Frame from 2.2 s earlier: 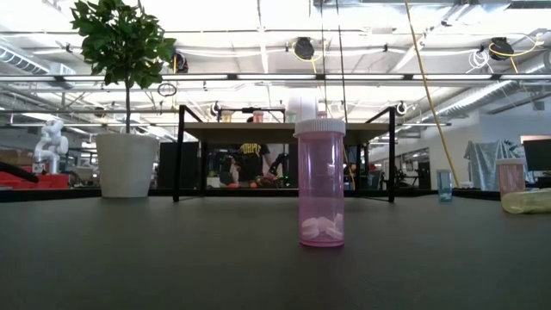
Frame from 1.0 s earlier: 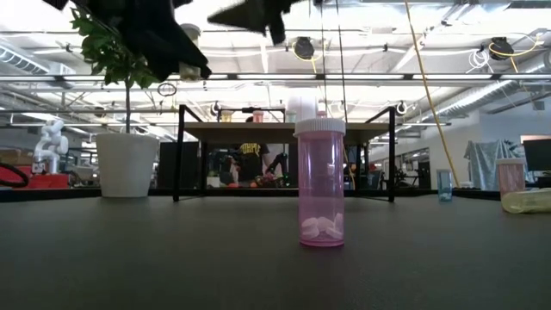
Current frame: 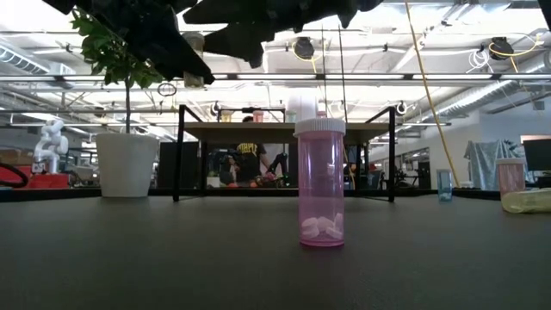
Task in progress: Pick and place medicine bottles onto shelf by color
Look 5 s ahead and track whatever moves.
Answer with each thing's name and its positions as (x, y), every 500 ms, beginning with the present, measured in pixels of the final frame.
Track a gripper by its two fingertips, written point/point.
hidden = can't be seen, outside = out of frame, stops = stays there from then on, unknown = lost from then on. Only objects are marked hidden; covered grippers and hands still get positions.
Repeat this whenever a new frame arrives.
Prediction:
yellow pill bottle: (194, 60) (190, 65) (191, 64) (195, 61) (208, 49) (221, 37) (225, 54) (218, 113) (221, 114) stops
left gripper: (192, 77)/(214, 82) (189, 81)/(210, 86) (190, 81)/(212, 86) (187, 82)/(210, 85) (173, 94)/(196, 87) (158, 106)/(183, 88) (151, 116)/(175, 96) (155, 121)/(174, 113) (155, 124)/(174, 115) (156, 126)/(174, 117) (154, 129)/(173, 119)
right gripper: (198, 43)/(182, 17) (195, 52)/(179, 26) (195, 53)/(181, 28) (196, 47)/(186, 34) (209, 37)/(201, 26) (222, 27)/(217, 18) (226, 45)/(222, 39) (218, 104)/(212, 102) (221, 106)/(214, 105) (224, 107)/(217, 107) (231, 99)/(219, 95)

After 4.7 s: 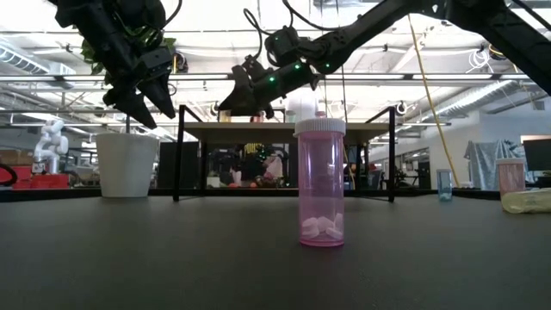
left gripper: (156, 127)/(174, 118) (151, 132)/(171, 122) (143, 139)/(166, 129) (33, 158)/(81, 139) outside outside outside (225, 98)/(239, 52) (216, 87)/(221, 38) (226, 91)/(236, 51) (247, 88)/(261, 55)
right gripper: (225, 108)/(218, 108) (237, 79)/(227, 72) (253, 30)/(246, 15) (295, 28)/(291, 7) (331, 31)/(332, 4) (387, 68)/(398, 43) (444, 104)/(464, 81) (492, 138)/(519, 122) (503, 158)/(530, 171) (503, 163)/(516, 170) (501, 162)/(512, 166)

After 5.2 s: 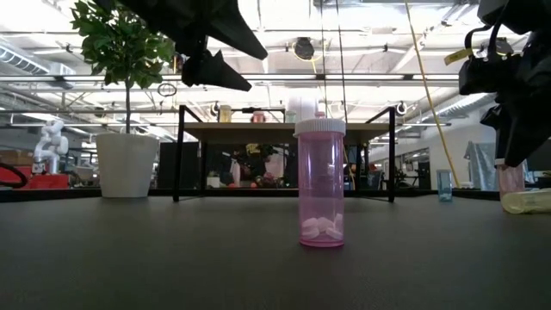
light red pill bottle: (511, 183) (474, 152) (379, 65) (359, 44) (339, 22) (334, 9) (336, 0) hidden (292, 1) (291, 4) (291, 7)
left gripper: (251, 88)/(267, 57) (265, 76)/(281, 39) (330, 59)/(343, 19) (334, 49)/(343, 18) (338, 39)/(343, 18) (341, 25)/(339, 11) (341, 7)/(330, 1) (318, 0)/(309, 0) (298, 4)/(291, 1) (298, 13)/(296, 8) (298, 23)/(300, 14)
right gripper: (500, 162)/(511, 166) (470, 127)/(478, 131) (376, 44)/(398, 56) (358, 26)/(377, 36) (340, 7)/(356, 15) outside outside outside outside outside (298, 0)/(307, 0)

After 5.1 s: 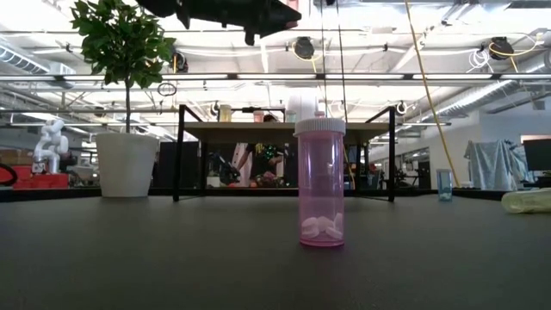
light red pill bottle: (291, 8) (299, 6) (307, 3) (308, 3) (308, 3) (289, 27) (269, 51) (254, 74) (256, 93) (258, 112) (259, 116)
left gripper: (298, 25)/(301, 15) (306, 23)/(310, 13) (314, 21)/(319, 11) (314, 21)/(319, 11) (314, 21)/(319, 11) (278, 30)/(286, 21) (241, 39)/(254, 31) (212, 47)/(229, 40) (215, 52)/(232, 45) (218, 57)/(236, 51) (218, 58)/(237, 52)
right gripper: (298, 0)/(307, 0) (302, 0)/(310, 0) (306, 0)/(314, 0) (305, 0)/(314, 0) (305, 0)/(313, 0) (288, 22)/(291, 20) (270, 43)/(268, 40) (257, 64)/(250, 60) (258, 84)/(251, 81) (259, 104)/(252, 103) (259, 108)/(252, 107)

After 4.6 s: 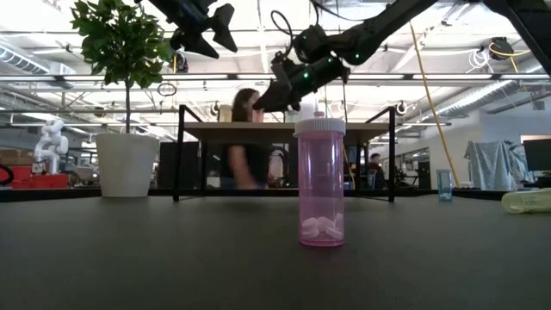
left gripper: (219, 58)/(237, 52) (218, 59)/(237, 52) (218, 59)/(237, 52) (219, 59)/(237, 52) (226, 58)/(244, 48) (233, 57)/(250, 44) (243, 57)/(261, 38) (255, 57)/(275, 29) (290, 50)/(305, 20) (301, 59)/(314, 22) (305, 79)/(321, 40)
right gripper: (259, 108)/(252, 107) (259, 108)/(252, 108) (260, 108)/(252, 108) (260, 96)/(254, 88) (294, 69)/(289, 59) (328, 41)/(325, 30) (368, 42)/(360, 14) (411, 63)/(396, 8) (479, 67)/(527, 79) outside outside

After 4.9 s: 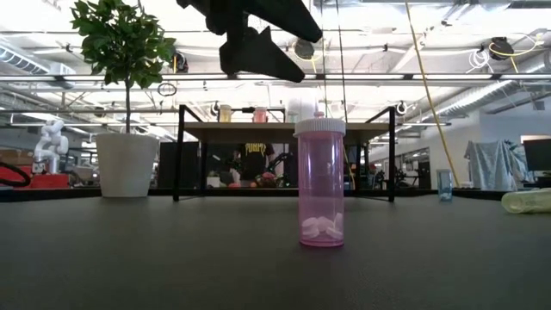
light blue pill bottle: hidden hidden hidden (507, 79) (351, 69) (295, 98) (300, 114) (298, 114) (296, 114) stops
left gripper: (304, 79)/(321, 39) (307, 80)/(322, 44) (310, 80)/(323, 50) (313, 80)/(324, 55) (282, 76)/(297, 55) (252, 82)/(267, 68) (242, 94)/(256, 84) stops
right gripper: outside outside outside (484, 53)/(515, 53) (347, 52)/(358, 55) (294, 86)/(299, 90) (298, 104)/(303, 109) (297, 105)/(302, 109) stops

